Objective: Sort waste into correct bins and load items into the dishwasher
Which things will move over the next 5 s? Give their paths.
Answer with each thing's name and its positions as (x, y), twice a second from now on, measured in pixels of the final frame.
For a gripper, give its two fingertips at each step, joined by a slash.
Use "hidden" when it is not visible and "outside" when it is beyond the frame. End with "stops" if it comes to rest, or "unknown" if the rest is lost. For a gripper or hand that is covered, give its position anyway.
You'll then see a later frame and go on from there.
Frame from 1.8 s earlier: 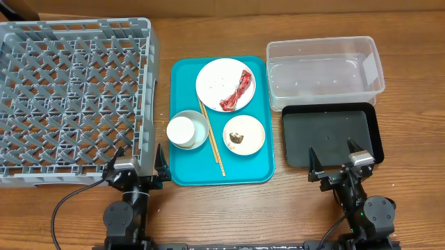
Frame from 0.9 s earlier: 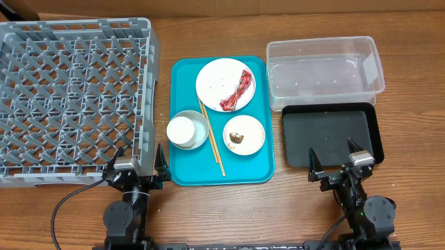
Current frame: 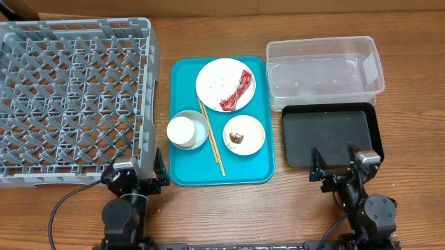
red wrapper: (236, 91) (236, 91) (236, 91) (236, 91) (236, 92) (236, 93) (273, 71) (315, 77) (322, 82) stops
robot's right gripper: (313, 148)/(347, 144) (315, 136)/(348, 135) (302, 98)/(337, 100) (230, 81)/(264, 70) (225, 91)/(248, 91) (236, 99)/(237, 99) (280, 44)/(281, 44) (298, 44)/(324, 54) (230, 57)/(259, 60) (210, 90)/(239, 89) (220, 98)/(225, 98)

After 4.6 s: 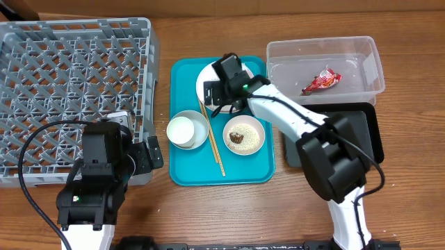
crumpled white napkin: (224, 82) (224, 82) (295, 47) (332, 47) (323, 77) stops
pale pink bowl: (244, 135) (244, 135) (244, 135) (244, 135) (244, 135) (244, 135) (244, 135) (244, 135) (245, 135) (252, 136) (259, 136)
white rice: (243, 138) (243, 138) (243, 138) (243, 138) (243, 138) (243, 138) (243, 138) (243, 138) (245, 138) (251, 138) (258, 139)
robot's right gripper: (208, 94)/(237, 93) (224, 99)/(224, 99) (285, 37)/(285, 37) (311, 44)/(336, 55) (319, 55)/(353, 70) (306, 102)/(342, 108) (226, 127)/(250, 119) (217, 132)/(235, 128) (222, 136)/(231, 135) (234, 148)/(238, 147) (237, 148)/(238, 148)

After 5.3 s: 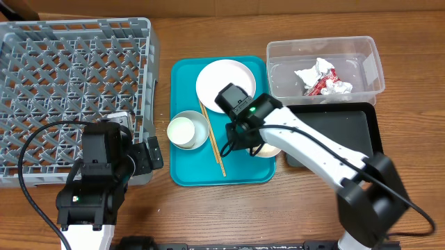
pale pink bowl: (263, 137) (290, 119) (316, 101) (308, 112) (318, 111) (323, 107) (324, 105) (331, 103) (330, 105) (323, 112) (320, 108)
white rice: (262, 140) (292, 125) (323, 110) (317, 127) (324, 135) (328, 138) stops
brown food scrap: hidden hidden (321, 104) (317, 119) (330, 126) (338, 133) stops
robot's right gripper: (244, 140)/(244, 140) (283, 105)/(283, 105) (307, 92)/(307, 92) (298, 106)/(298, 106) (323, 98)/(323, 98) (328, 93)/(328, 93) (332, 90)/(332, 90) (344, 87)/(344, 87) (330, 98)/(330, 98) (321, 105)/(321, 105) (316, 105)/(316, 105)

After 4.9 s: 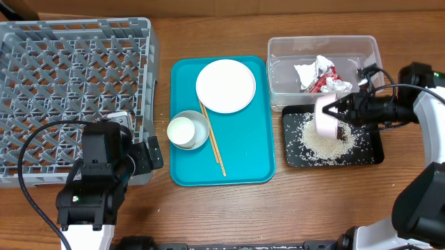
pale pink bowl: (327, 117) (291, 97) (245, 90) (225, 86) stops
white cup: (181, 131) (181, 131) (181, 131) (181, 131) (181, 131) (198, 116) (230, 88) (239, 78) (226, 84) (212, 90) (207, 92)
robot's left gripper: (118, 151)/(156, 144) (118, 151)/(156, 144) (118, 151)/(156, 144) (118, 151)/(156, 144) (118, 151)/(156, 144) (118, 151)/(156, 144) (118, 151)/(156, 144) (166, 114)/(195, 114) (204, 91)/(214, 110) (204, 88)/(214, 109) (213, 89)/(221, 109)
robot's right gripper: (323, 111)/(323, 111) (257, 83)/(257, 83) (217, 95)/(217, 94) (215, 114)/(228, 105) (199, 115)/(214, 108) (188, 131)/(196, 127) (212, 111)/(212, 111) (252, 85)/(252, 85) (237, 87)/(237, 87) (222, 95)/(222, 95) (218, 99)/(219, 99)

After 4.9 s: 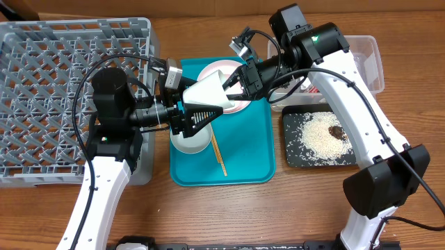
white cup: (207, 92) (208, 92) (193, 93) (156, 99) (102, 108) hidden hidden hidden (108, 138) (108, 138) hidden
grey bowl: (191, 134) (191, 134) (191, 134) (191, 134) (191, 134) (191, 134) (191, 134) (191, 134) (191, 134) (188, 138) (150, 93)
robot's left gripper: (213, 89)/(221, 109) (214, 91)/(220, 108) (207, 95)/(217, 105) (150, 119)/(167, 114) (90, 135)/(113, 126) (98, 151)/(119, 141) (102, 123)/(137, 113) (196, 121)/(223, 130) (208, 142)/(217, 145) (207, 148)/(207, 148) (174, 93)/(174, 93)
robot's right gripper: (218, 98)/(218, 98) (219, 99)/(219, 99) (223, 97)/(230, 98) (291, 94)/(308, 95) (317, 90)/(336, 94) (317, 90)/(336, 94) (328, 90)/(362, 102) (336, 88)/(369, 103) stops

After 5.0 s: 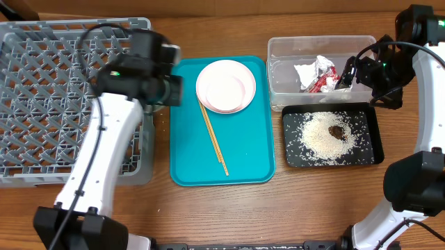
pale pink bowl: (225, 86) (225, 86) (225, 86) (225, 86) (225, 86) (225, 86) (225, 86) (225, 86) (222, 86) (211, 87) hidden
grey bowl: (150, 93) (137, 85) (123, 71) (116, 65) (115, 64) (115, 72) (101, 88) (100, 90) stops
white plate: (226, 86) (226, 86) (226, 86) (226, 86) (226, 86) (226, 86) (226, 86) (226, 86) (223, 87) (211, 87) (212, 82)
wooden chopstick: (209, 130) (209, 130) (209, 130) (209, 130) (209, 130) (209, 130) (209, 130) (209, 130) (208, 130) (203, 133) (200, 138)
robot's left gripper: (174, 93)/(174, 93) (139, 82)/(139, 82) (130, 70)/(130, 70) (125, 64)/(125, 64) (125, 66)/(125, 66) (119, 75)/(119, 75) (101, 105)/(108, 99) (144, 82)/(161, 84) (232, 87)/(250, 103) (232, 106)/(232, 106) (227, 83)/(227, 83)
robot's right gripper: (336, 89)/(369, 103) (336, 89)/(369, 103) (336, 89)/(369, 104) (336, 89)/(369, 104) (336, 89)/(369, 104) (336, 89)/(369, 104) (336, 89)/(369, 104) (346, 92)/(381, 107) stops

